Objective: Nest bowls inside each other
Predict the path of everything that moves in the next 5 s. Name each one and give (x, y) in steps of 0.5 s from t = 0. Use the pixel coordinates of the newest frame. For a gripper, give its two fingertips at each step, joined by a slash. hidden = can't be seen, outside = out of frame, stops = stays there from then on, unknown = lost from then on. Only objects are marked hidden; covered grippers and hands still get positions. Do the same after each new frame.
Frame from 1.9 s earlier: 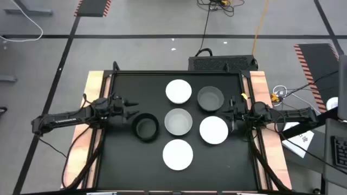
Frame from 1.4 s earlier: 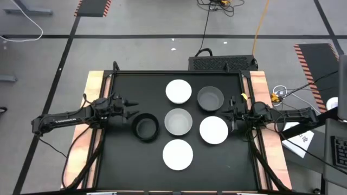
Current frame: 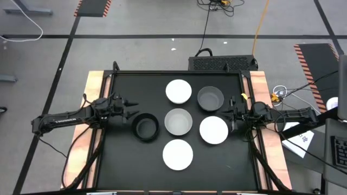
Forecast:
right gripper: (220, 112)/(220, 114) (220, 112)/(220, 114) (220, 112)/(220, 114) (220, 111)/(220, 113) (219, 111)/(219, 112) (219, 106)/(219, 107) (223, 94)/(222, 97) (228, 86)/(223, 92) (226, 84)/(220, 90) (225, 82)/(219, 89) (225, 85)/(220, 92)

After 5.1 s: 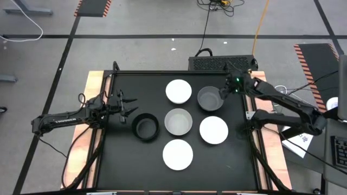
right gripper: (224, 86)/(220, 93) (223, 86)/(219, 92) (221, 88)/(216, 94) (219, 91)/(214, 96) (218, 92)/(214, 97) (218, 93)/(214, 97) (216, 94)/(213, 98) (216, 95)/(213, 97) (215, 95)/(213, 97) (213, 94)/(212, 96) (212, 92)/(211, 94)

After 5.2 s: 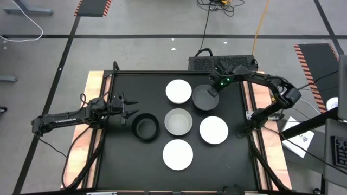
dark gray bowl: (205, 97) (207, 96) (209, 95) (208, 101) (203, 104) (193, 109) (187, 110) (183, 112) (179, 115) (180, 117) (181, 119)
right gripper: (212, 91)/(210, 93) (213, 86)/(212, 88) (214, 82)/(213, 83) (213, 88)/(212, 89) (208, 91)/(207, 93) (196, 95)/(196, 97) (189, 96)/(190, 98) (187, 101)/(187, 103) (187, 107)/(185, 109) (186, 109)/(184, 112) (185, 112)/(183, 114)

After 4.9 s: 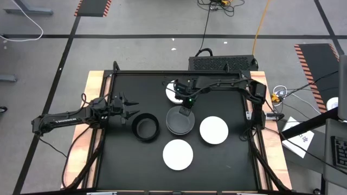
right gripper: (185, 112)/(183, 114) (185, 112)/(183, 115) (185, 113)/(183, 115) (186, 111)/(181, 115) (186, 108)/(181, 112) (187, 103)/(185, 107) (204, 103)/(204, 106) (218, 106)/(218, 108) (218, 109)/(218, 111) stops

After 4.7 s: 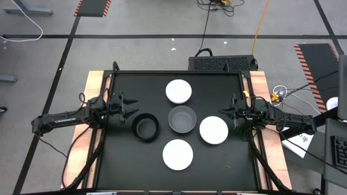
black bowl: (145, 127) (145, 127) (145, 127) (145, 127) (145, 127) (145, 127) (145, 126) (145, 126) (144, 127) (144, 127) (152, 123)
left gripper: (139, 109)/(138, 101) (138, 112)/(136, 101) (137, 119)/(138, 113) (137, 123)/(142, 118) (137, 123)/(142, 117) (137, 123)/(141, 118) (137, 122)/(140, 119) (137, 120)/(139, 118) (138, 117)/(139, 114) (138, 113)/(139, 111) (147, 109)/(148, 107)

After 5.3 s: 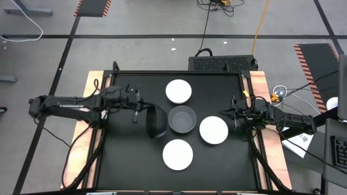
dark gray bowl: (182, 119) (182, 119) (182, 119) (180, 120) (176, 121) stops
black bowl: (157, 121) (171, 115) (180, 113) (179, 114) (175, 118) (174, 121) stops
light gray bowl: (182, 120) (182, 120) (182, 120) (180, 121) (176, 122) stops
left gripper: (153, 106)/(153, 105) (168, 102)/(170, 100) (173, 103)/(176, 102) (171, 107)/(173, 105) (168, 112)/(171, 110) (168, 116)/(171, 114) (170, 117)/(173, 115) stops

